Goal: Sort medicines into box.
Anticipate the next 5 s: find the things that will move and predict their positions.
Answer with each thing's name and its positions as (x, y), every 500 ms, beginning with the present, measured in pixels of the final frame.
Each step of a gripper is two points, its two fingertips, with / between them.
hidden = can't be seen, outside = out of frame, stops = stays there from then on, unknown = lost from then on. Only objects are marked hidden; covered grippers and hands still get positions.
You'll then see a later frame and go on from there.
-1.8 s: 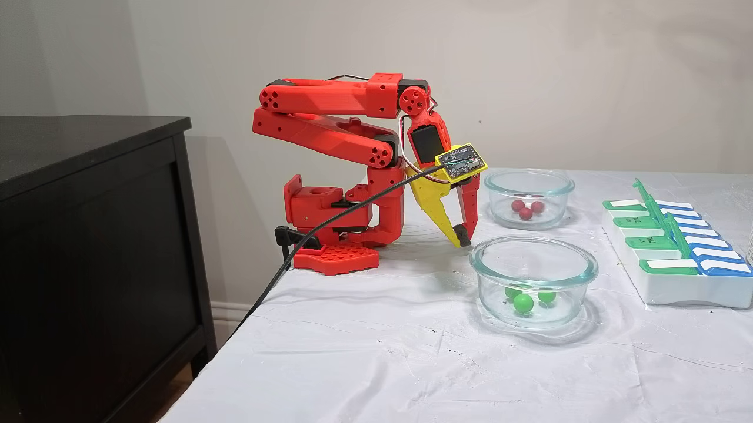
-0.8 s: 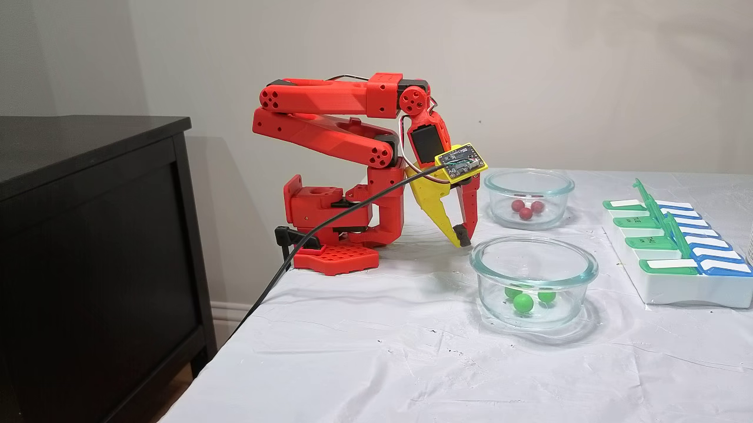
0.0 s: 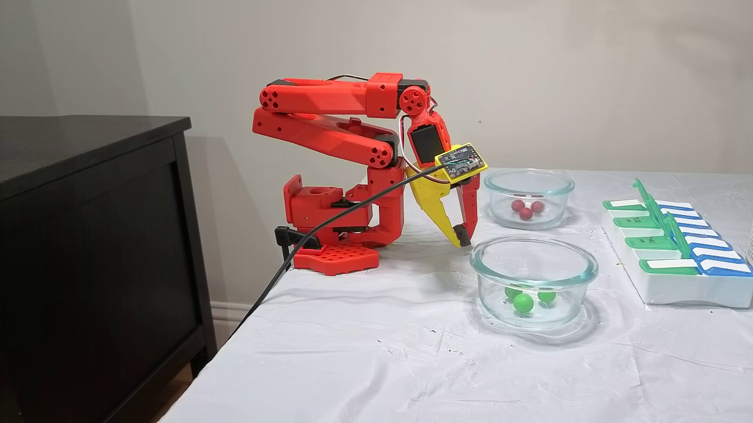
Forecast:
yellow and red gripper: (459, 247)/(467, 243) (459, 247)/(467, 243) (459, 243)/(467, 240) (491, 165)/(498, 160) (503, 155)/(511, 150) (511, 161)/(519, 156) (518, 168)/(527, 162) (526, 177)/(539, 169) (518, 189)/(528, 186) (509, 194)/(522, 189) (511, 201)/(525, 195)

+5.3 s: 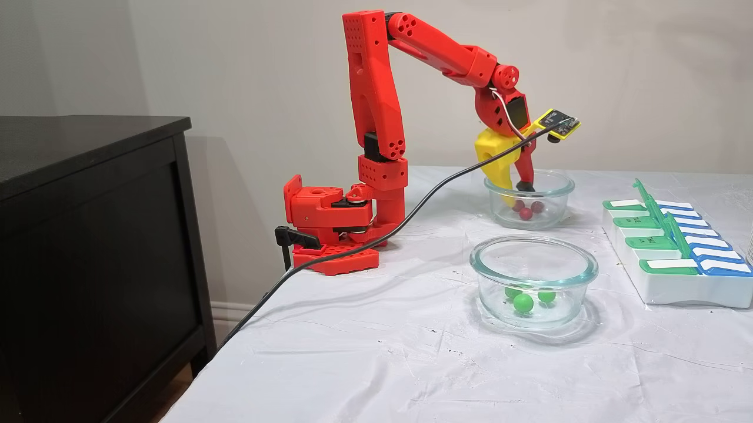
red ball: (518, 206) (516, 204) (516, 203) (516, 203) (513, 203) (512, 202) (516, 202) (519, 201) (535, 186) (570, 154) (604, 157)
red ball: (526, 214) (521, 213) (504, 210) stops
yellow and red gripper: (512, 206)/(527, 199) (514, 211)/(529, 203) (514, 213)/(531, 204) (506, 211)/(524, 207) (502, 209)/(521, 206) (501, 207)/(520, 205) (505, 208)/(522, 205) (509, 209)/(523, 205) (526, 194)/(538, 190) (564, 162)/(577, 157) (597, 167)/(614, 157)

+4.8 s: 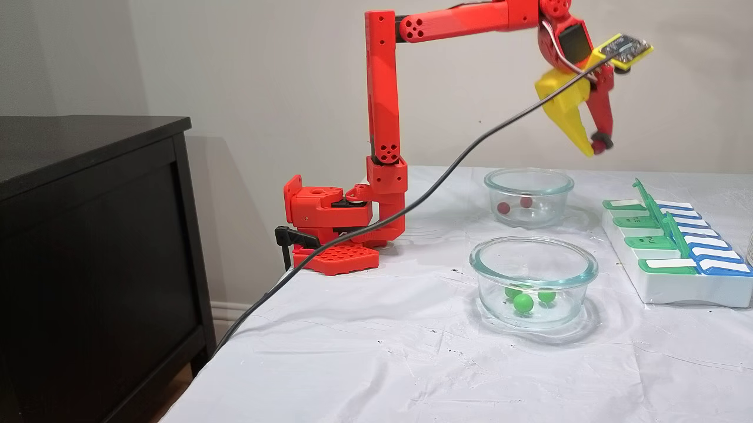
red ball: (598, 147) (614, 172) (602, 201) (611, 204) (620, 204) (625, 204) hidden hidden hidden hidden hidden
yellow and red gripper: (592, 156)/(607, 147) (606, 182)/(624, 173) (595, 210)/(612, 202) (604, 213)/(620, 206) (613, 214)/(629, 206) (618, 215)/(634, 206) (611, 216)/(638, 202) (581, 172)/(591, 167) (526, 168)/(536, 165) (507, 190)/(519, 189) (504, 203)/(523, 200)

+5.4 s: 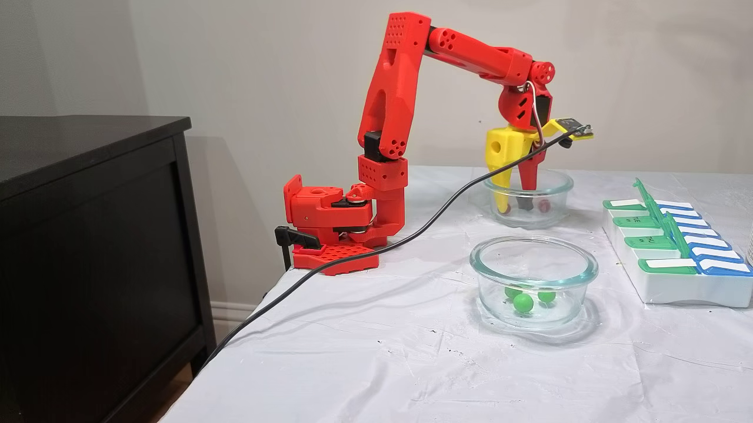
red ball: (504, 208) (505, 207) (505, 207) (505, 207) (505, 207) (505, 207) (505, 207) (505, 207) (505, 207) (505, 207) (526, 186)
yellow and red gripper: (502, 213)/(526, 209) (497, 209)/(521, 209) (496, 207)/(519, 209) (496, 207)/(518, 209) (497, 209)/(520, 210) (498, 210)/(521, 210) (497, 209)/(521, 210) (497, 208)/(520, 210) (497, 209)/(516, 211) (497, 210)/(513, 211) (518, 190)/(534, 189)

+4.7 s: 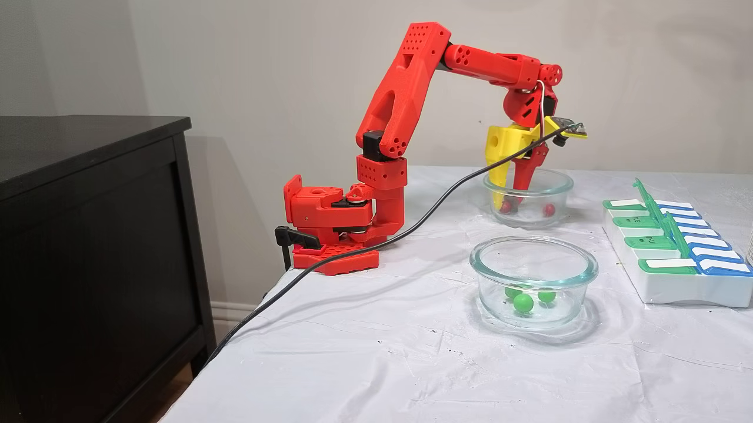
red ball: (505, 207) (541, 172) (559, 142) (594, 170) (615, 190) (627, 212) (639, 214) hidden hidden hidden hidden
yellow and red gripper: (497, 210)/(513, 211) (533, 177)/(548, 175) (552, 148)/(568, 143) (586, 178)/(605, 169) (608, 200)/(625, 189) (619, 220)/(638, 211) (632, 225)/(652, 211) (624, 221)/(646, 207) (590, 199)/(601, 194) (566, 198)/(575, 192) (541, 196)/(549, 189)

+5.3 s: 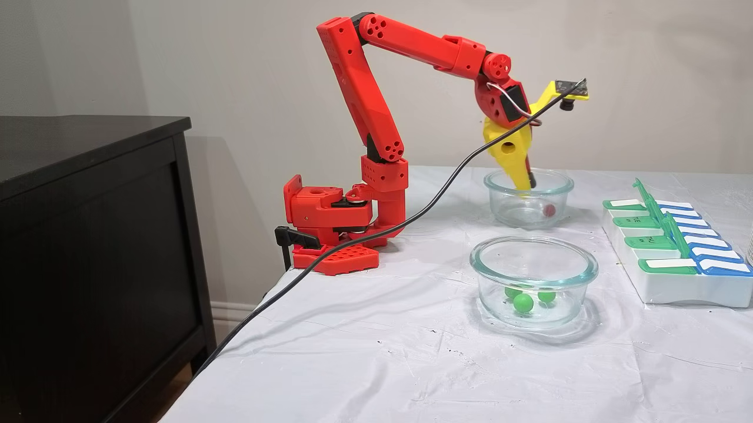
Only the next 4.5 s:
red ball: (549, 210) hidden hidden hidden hidden (534, 177) (594, 154) (621, 182) (622, 233) (644, 237)
yellow and red gripper: (526, 195)/(533, 187) (537, 204)/(542, 195) (547, 214)/(552, 204) (557, 219)/(559, 208) (541, 204)/(547, 194) (530, 184)/(540, 176) (587, 162)/(604, 151) (613, 191)/(634, 180) (613, 241)/(635, 233) (634, 247)/(657, 237)

